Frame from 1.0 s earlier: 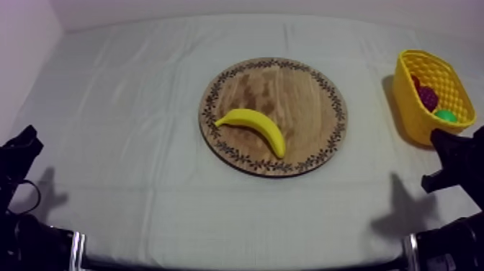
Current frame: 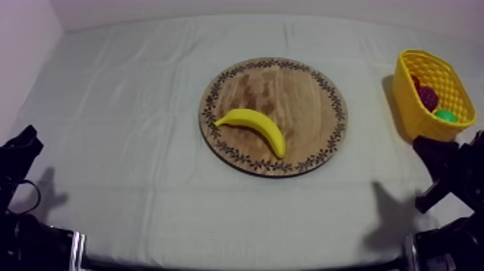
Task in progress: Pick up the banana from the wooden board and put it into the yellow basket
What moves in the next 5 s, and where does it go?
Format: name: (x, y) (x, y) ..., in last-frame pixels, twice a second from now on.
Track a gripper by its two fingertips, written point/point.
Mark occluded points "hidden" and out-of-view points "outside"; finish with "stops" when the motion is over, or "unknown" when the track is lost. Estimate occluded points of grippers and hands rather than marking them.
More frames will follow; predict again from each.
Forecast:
yellow banana: (258, 123) (258, 123) (258, 123) (258, 123) (258, 123) (258, 123) (258, 123) (258, 123) (258, 123) (257, 115) (256, 98)
robot's right gripper: (419, 139)/(419, 139) (404, 152)/(404, 151) (402, 141)/(402, 141) (376, 96)/(377, 96) (309, 57)/(309, 57) (273, 44)/(273, 43) (262, 67)/(288, 25) (252, 102)/(282, 57) (243, 125)/(272, 87) (247, 133)/(270, 102) (254, 131)/(265, 116)

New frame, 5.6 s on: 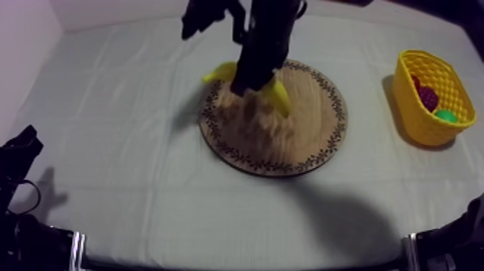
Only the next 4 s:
yellow banana: (255, 79) (275, 20) (368, 11) (418, 38) (455, 64) (441, 87) (435, 98) stops
robot's right gripper: (253, 81)/(264, 65) (274, 20)/(289, 5) (365, 9)/(381, 1) (450, 42)/(464, 40) (449, 66)/(464, 64) (428, 92)/(452, 88) (429, 90)/(465, 87) (449, 74)/(468, 72) (456, 81)/(458, 81)

